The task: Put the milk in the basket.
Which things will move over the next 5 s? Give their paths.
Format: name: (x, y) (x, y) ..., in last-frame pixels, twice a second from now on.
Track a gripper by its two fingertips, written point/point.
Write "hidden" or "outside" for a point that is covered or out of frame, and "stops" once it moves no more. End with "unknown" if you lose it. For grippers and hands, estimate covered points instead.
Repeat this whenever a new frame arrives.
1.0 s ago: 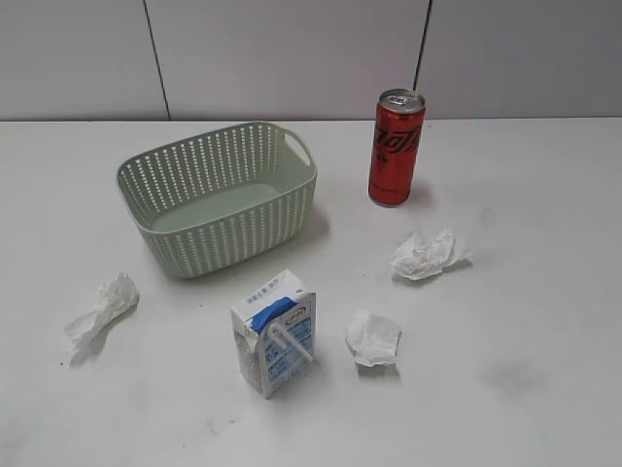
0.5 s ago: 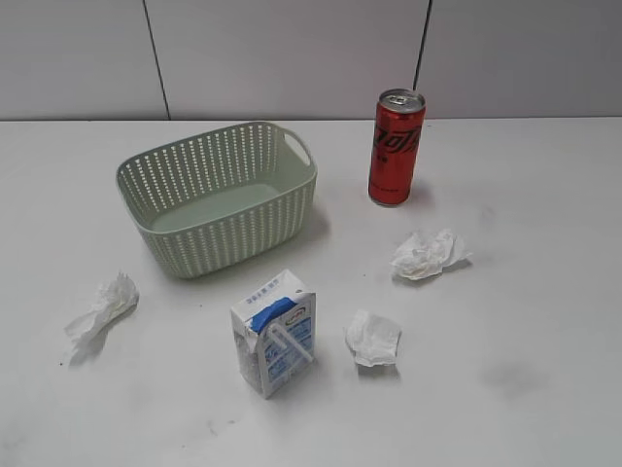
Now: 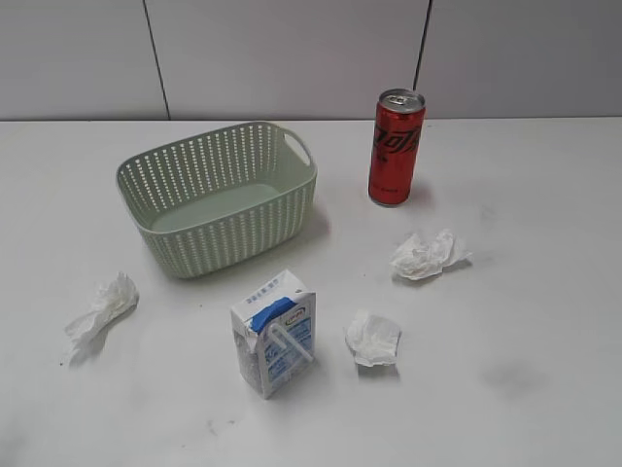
white and blue milk carton: (274, 334) (274, 334) (274, 334) (274, 334) (274, 334) (270, 280) (265, 217) (249, 192) (225, 193) (202, 193) (201, 191)
robot's left gripper: outside outside (183, 209)/(230, 248) (225, 292)/(263, 342) (252, 299)/(290, 347) (266, 318)/(291, 350) (255, 280)/(274, 305) (199, 74)/(225, 89) (185, 156)/(208, 167) (198, 190)/(221, 201) (165, 128)/(212, 152)

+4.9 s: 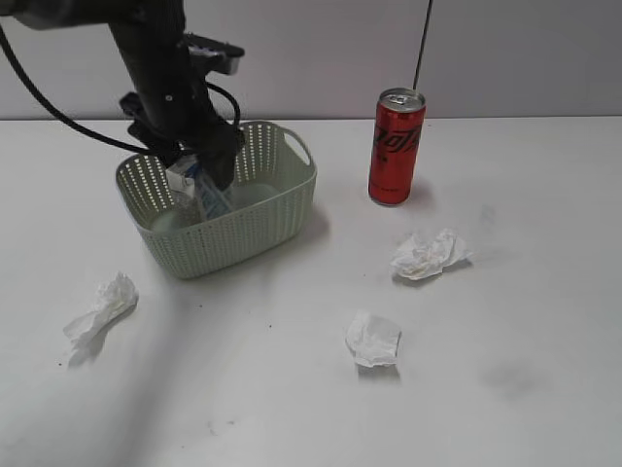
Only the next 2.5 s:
robot's left gripper: (180, 164)/(224, 185) outside outside outside stops

